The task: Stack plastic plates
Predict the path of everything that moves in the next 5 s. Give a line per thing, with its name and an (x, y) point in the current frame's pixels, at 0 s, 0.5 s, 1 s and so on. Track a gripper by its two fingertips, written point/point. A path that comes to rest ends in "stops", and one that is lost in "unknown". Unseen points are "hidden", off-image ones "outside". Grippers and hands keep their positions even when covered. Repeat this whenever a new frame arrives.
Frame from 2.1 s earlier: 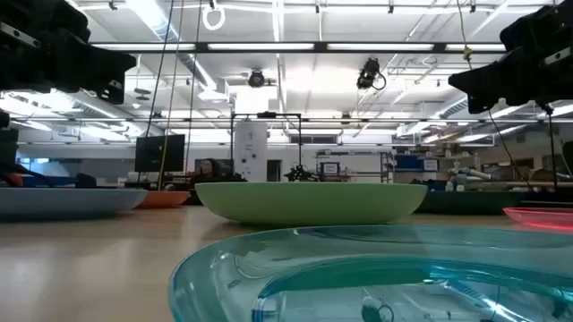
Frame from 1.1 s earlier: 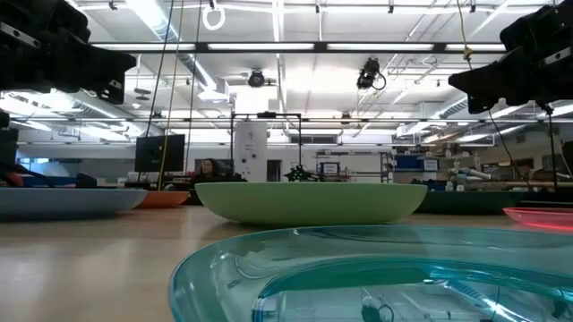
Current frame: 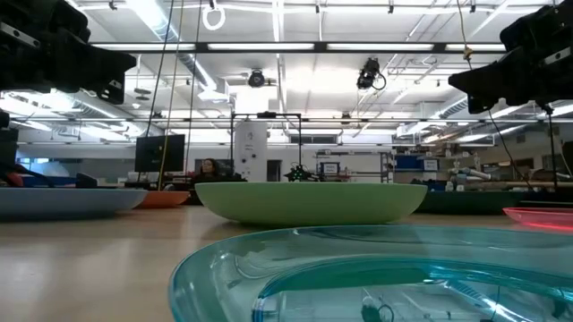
light green plate: (311, 203) (311, 203) (311, 203) (311, 203) (311, 203) (311, 203) (311, 203) (311, 203) (312, 199) (345, 174) (425, 122)
robot's left gripper: (131, 63)/(130, 62) (131, 63)/(130, 62) (131, 63)/(130, 62) (131, 47)/(130, 46) (109, 3)/(108, 2) (115, 5)/(113, 4) (101, 7)/(99, 6) outside stops
robot's right gripper: (450, 79)/(448, 80) (450, 79)/(448, 80) (450, 74)/(448, 76) (448, 38)/(446, 40) (431, 42)/(427, 46) (418, 139)/(382, 135) (404, 208)/(372, 194) (419, 220)/(397, 212) (406, 214)/(404, 213) (433, 132)/(430, 131) (421, 98)/(421, 98)

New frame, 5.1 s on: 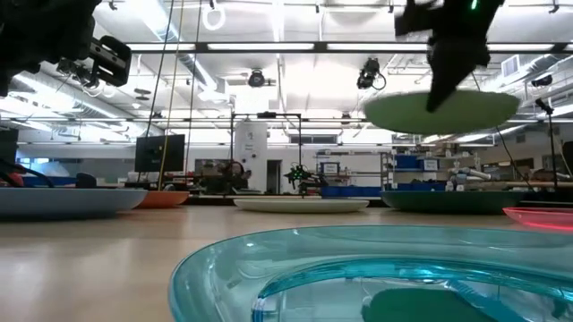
light green plate: (441, 112) (455, 169) (449, 178) (450, 184) (451, 191) (448, 193) (430, 179) (413, 166) (364, 156) (305, 163) (299, 184)
dark green plate: (452, 202) (452, 202) (452, 202) (452, 202) (452, 202) (449, 199) (431, 185) (413, 171) (364, 160) (305, 167) (299, 190)
robot's left gripper: outside outside (189, 50)/(176, 29) (150, 124)/(146, 113) (117, 131)/(112, 118) (142, 112)/(136, 95) (162, 102)/(157, 83) (161, 100)/(154, 82) (104, 116)/(92, 95) (87, 105)/(72, 79) (100, 107)/(89, 82)
robot's right gripper: (433, 111)/(433, 110) (441, 171)/(441, 170) (428, 180)/(428, 179) (428, 180)/(428, 179) (432, 173)/(433, 168) (428, 179)/(432, 173) (432, 205)/(435, 198) (431, 190)/(431, 188) (359, 147)/(358, 145) (329, 182)/(328, 180) (320, 192)/(318, 188)

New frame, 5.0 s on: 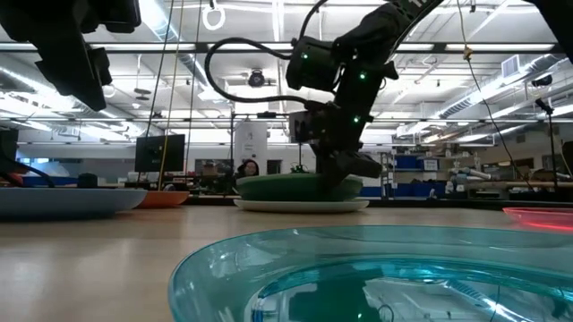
pale blue plate: (50, 203) (50, 203) (50, 203) (52, 203) (53, 203) (54, 201) (87, 178) (176, 137) (286, 106) (292, 166) (299, 173)
robot's left gripper: (100, 107)/(89, 82) (83, 127)/(74, 103) (77, 184)/(71, 188) (80, 196)/(81, 206) (72, 201)/(72, 207) (66, 214)/(64, 225) (62, 216)/(62, 216) (196, 54)/(196, 54) (284, 99)/(284, 99) (291, 165)/(291, 166) (304, 166)/(304, 167)
robot's right gripper: (320, 192)/(318, 188) (317, 173)/(309, 161) (315, 118)/(306, 104) (317, 112)/(309, 96) (324, 115)/(315, 100) (334, 115)/(324, 100) (341, 74)/(329, 60) (394, 36)/(385, 32) (450, 72)/(433, 69) (438, 84)/(425, 76) (421, 89)/(414, 79)

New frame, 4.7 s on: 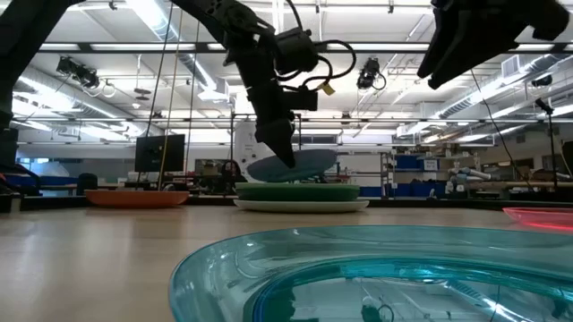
pale blue plate: (292, 166) (304, 177) (300, 189) hidden hidden hidden hidden hidden hidden hidden hidden
orange plate: (137, 199) (137, 199) (137, 199) (137, 199) (137, 199) (137, 199) (143, 191) (153, 179) (231, 144) (294, 146) (292, 165)
robot's left gripper: (294, 165)/(294, 165) (301, 180)/(300, 181) (292, 185)/(292, 189) (248, 138)/(249, 139) (162, 187)/(169, 195) (162, 194)/(170, 200) (155, 209)/(161, 213) (163, 197)/(164, 197) (239, 128)/(239, 128) (294, 149)/(294, 149) (288, 167)/(288, 167)
robot's right gripper: (432, 86)/(421, 77) (418, 87)/(412, 78) (418, 87)/(413, 78) (415, 88)/(411, 79) (402, 89)/(398, 80) (395, 94)/(392, 88) (397, 96)/(394, 89) (400, 97)/(394, 90) (390, 101)/(384, 92) (370, 85)/(362, 82) (368, 83)/(362, 82)

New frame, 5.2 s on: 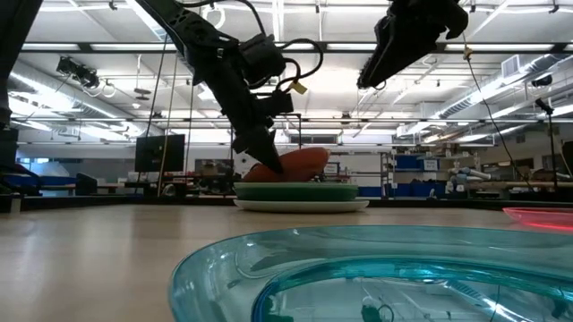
orange plate: (286, 169) (288, 173) (289, 183) stops
translucent pink plate: (562, 219) (562, 219) (562, 219) (562, 219) (551, 208) (540, 196) (500, 188) (415, 183) (330, 179) (279, 176) hidden
robot's left gripper: (282, 171)/(282, 171) (282, 145)/(284, 148) (274, 111)/(272, 105) (195, 20)/outside outside outside (159, 69)/(134, 52) (153, 94)/(138, 82) (170, 101)/(154, 87) (170, 175)/(161, 153) (181, 181)/(171, 152)
robot's right gripper: (370, 84)/(364, 82) (372, 102)/(368, 99) (424, 116)/(429, 114) (538, 181)/(546, 170) (559, 221)/(564, 206) outside (482, 142)/(482, 142) (333, 144)/(333, 144) (310, 166)/(310, 166) (306, 178)/(303, 174) (314, 159)/(305, 145)

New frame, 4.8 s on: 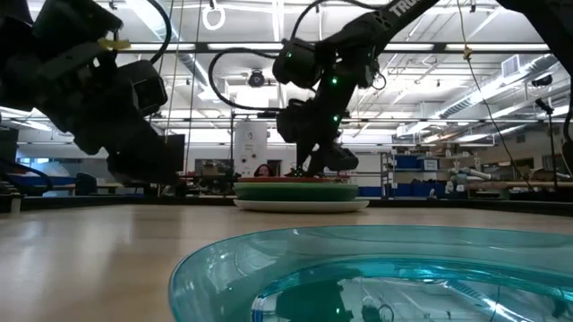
translucent teal plate: (403, 286) (403, 286) (403, 286) (403, 286) (397, 267) (391, 247) (385, 228) (337, 181) (289, 134) (262, 111) (251, 104)
robot's left gripper: (178, 182)/(169, 155) (214, 202)/(207, 175) (254, 207)/(256, 148) (273, 252)/(301, 212) (267, 259)/(294, 235) (274, 292)/(307, 288) (296, 289)/(297, 289) (262, 141)/(262, 141) (274, 116)/(274, 116) (246, 87)/(246, 87) (236, 96)/(236, 96)
robot's right gripper: (309, 174)/(300, 163) (332, 120)/(326, 108) (364, 50)/(357, 43) (421, 3)/(403, 5) (422, 8)/(405, 9) (428, 12)/(409, 13) (430, 20)/(411, 18) (432, 16)/(415, 16) (443, 42)/(423, 35) (439, 61)/(430, 47) (415, 53)/(403, 40)

